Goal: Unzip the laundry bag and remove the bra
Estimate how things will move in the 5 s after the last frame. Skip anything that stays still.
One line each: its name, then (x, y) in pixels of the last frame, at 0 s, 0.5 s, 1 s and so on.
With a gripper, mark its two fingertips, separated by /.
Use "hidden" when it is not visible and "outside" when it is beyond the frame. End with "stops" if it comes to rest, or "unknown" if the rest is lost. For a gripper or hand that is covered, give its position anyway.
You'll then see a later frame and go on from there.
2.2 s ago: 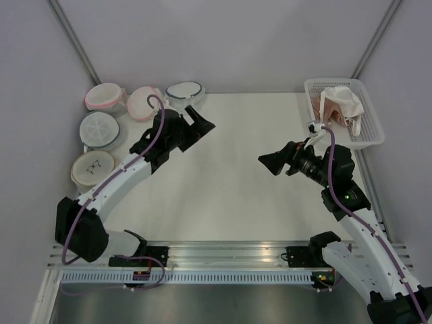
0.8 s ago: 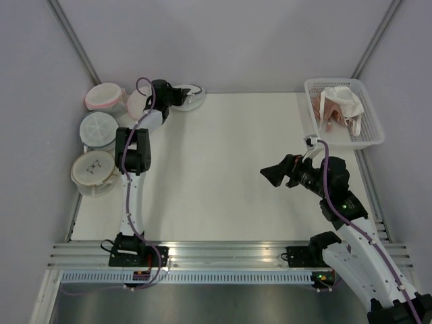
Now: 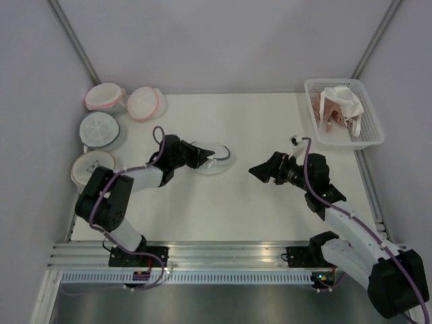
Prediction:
white mesh laundry bag with gray-blue zipper: (212, 158) (217, 166) (220, 171) (221, 175) (221, 179) (222, 179) (231, 170) (235, 166) (235, 172) (235, 177) (228, 175)
robot's left gripper: (213, 152)/(213, 152) (220, 159)/(220, 159) (223, 162)/(223, 162) (222, 165)/(222, 165) (221, 168)/(221, 168) (220, 178)/(220, 178) (221, 170)/(223, 169) (200, 167)/(210, 157) (201, 189)/(209, 174) (216, 177)/(226, 164) (209, 195)/(218, 188)
robot's right gripper: (250, 170)/(262, 170) (224, 179)/(236, 176) (216, 177)/(228, 173) (217, 175)/(220, 174) (226, 176)/(226, 176) (244, 181)/(244, 181) (251, 177)/(251, 177) (254, 177)/(254, 177) (227, 190)/(227, 190) (226, 195)/(226, 195) (227, 194)/(227, 194)

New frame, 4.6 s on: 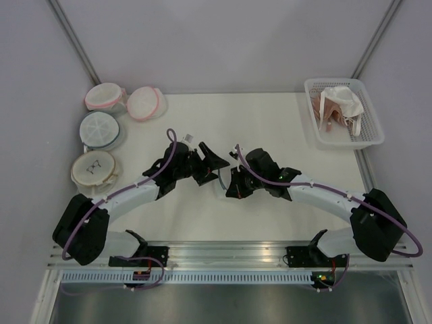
white mesh laundry bag with gray-blue zipper: (235, 178) (227, 175) (230, 178) (235, 182) (235, 181) (233, 177) (225, 173) (228, 171) (233, 172) (236, 174) (233, 181)
robot's left gripper: (218, 175)/(229, 164) (209, 195)/(217, 188) (213, 190)/(225, 179) (222, 192)/(230, 179) (224, 188)/(225, 185) (222, 184)/(223, 182) (216, 173)/(216, 173) (213, 150)/(213, 150) (199, 155)/(210, 141) (219, 182)/(233, 170) (231, 176)/(233, 174)
robot's right gripper: (226, 195)/(226, 195) (227, 194)/(227, 194) (226, 195)/(226, 195) (223, 194)/(223, 194) (223, 193)/(223, 193) (235, 190)/(235, 190) (254, 184)/(254, 184) (242, 181)/(242, 181) (243, 193)/(243, 193) (236, 193)/(236, 193) (236, 191)/(236, 191)

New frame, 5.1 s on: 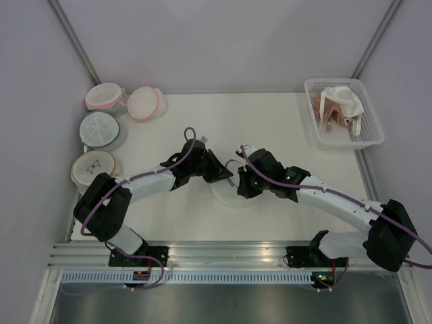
white mesh laundry bag with gray-blue zipper: (232, 182) (223, 182) (222, 181) (222, 180) (222, 180) (223, 179) (223, 178) (230, 169) stops
robot's left gripper: (231, 174)/(231, 174) (218, 174)/(218, 174) (219, 172)/(219, 172) (220, 171)/(220, 171) (219, 172)/(219, 172) (220, 172)/(220, 172) (219, 170)/(219, 170) (227, 149)/(233, 142) (219, 166)/(230, 157) (230, 178)/(242, 170) (237, 173)/(237, 173)
robot's right gripper: (238, 192)/(238, 192) (256, 192)/(256, 192) (247, 185)/(249, 184) (237, 199)/(241, 198) (234, 195)/(239, 193) (237, 191)/(240, 190) (240, 191)/(240, 191) (246, 188)/(246, 188) (246, 186)/(246, 186) (239, 184)/(239, 184) (240, 185)/(240, 185)

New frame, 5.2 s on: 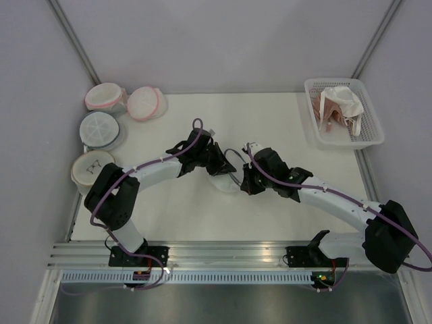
white mesh laundry bag with gray-blue zipper: (229, 171) (226, 168) (227, 169) (233, 174) (233, 174) (235, 174) (243, 173) (247, 176) (245, 179) (244, 181) (241, 175)
robot's left gripper: (235, 170)/(235, 170) (230, 167)/(230, 167) (222, 173)/(229, 167) (196, 184)/(208, 174) (191, 189)/(204, 179) (191, 190)/(203, 180) (191, 190)/(204, 180) (192, 191)/(205, 180) (191, 191)/(204, 181) (190, 192)/(203, 182) (194, 189)/(206, 178)
robot's right gripper: (241, 188)/(241, 188) (245, 191)/(245, 191) (253, 179)/(253, 179) (253, 171)/(267, 168) (233, 168)/(243, 164) (243, 165)/(243, 165) (288, 146)/(314, 153) (241, 166)/(261, 162) (227, 172)/(240, 169) (233, 179)/(233, 179) (236, 164)/(236, 164)

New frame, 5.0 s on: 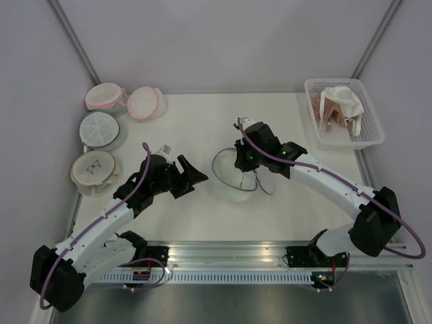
white mesh laundry bag with gray-blue zipper: (240, 175) (246, 183) (244, 186) (242, 189) (240, 189) (238, 189) (239, 187) (243, 181) (242, 187) stops
pale green bra: (234, 176) (235, 184) (232, 189) (228, 194) (228, 193) (229, 190) (232, 184) (236, 178) (232, 195) stops
robot's left gripper: (194, 187)/(207, 177) (206, 175)/(218, 165) (214, 176)/(214, 176) (215, 176)/(215, 176) (215, 179)/(215, 179) (215, 179)/(215, 179) (215, 180)/(215, 180) (216, 182)/(216, 182) (215, 184)/(215, 184) stops
robot's right gripper: (236, 165)/(236, 165) (238, 174)/(238, 174) (236, 176)/(238, 175) (232, 184)/(241, 181) (229, 188)/(229, 188) (230, 182)/(230, 182) (237, 167)/(237, 167) (257, 152)/(262, 152) (237, 161)/(246, 159) (225, 186)/(232, 184) (229, 177)/(229, 177)

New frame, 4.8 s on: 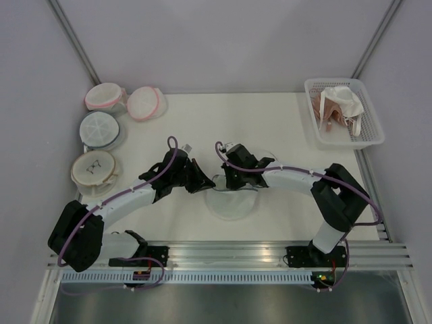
white mesh laundry bag with gray-blue zipper: (242, 188) (242, 187) (243, 186) (242, 189) (240, 193) (239, 196) (238, 198) (238, 193) (231, 180) (230, 182) (229, 184)
pale green bra: (232, 196) (234, 186) (249, 149) (296, 73) (335, 77) (332, 91) (331, 106) stops
robot's left gripper: (214, 185)/(214, 185) (214, 186)/(214, 186) (213, 188)/(213, 188) (213, 191)/(213, 191) (211, 198)/(211, 198) (208, 204)/(208, 204) (207, 203)/(207, 203) (210, 187)/(210, 187) (206, 159)/(206, 159) (205, 174)/(205, 174) (204, 174)/(204, 174)
robot's right gripper: (227, 186)/(227, 186) (234, 170)/(234, 170) (256, 124)/(256, 124) (309, 43)/(309, 43) (354, 34)/(354, 34) (371, 64)/(371, 64) (330, 86)/(343, 97) (278, 112)/(296, 117) (273, 162)/(287, 168) (263, 177)/(272, 181) (268, 180)/(268, 180)

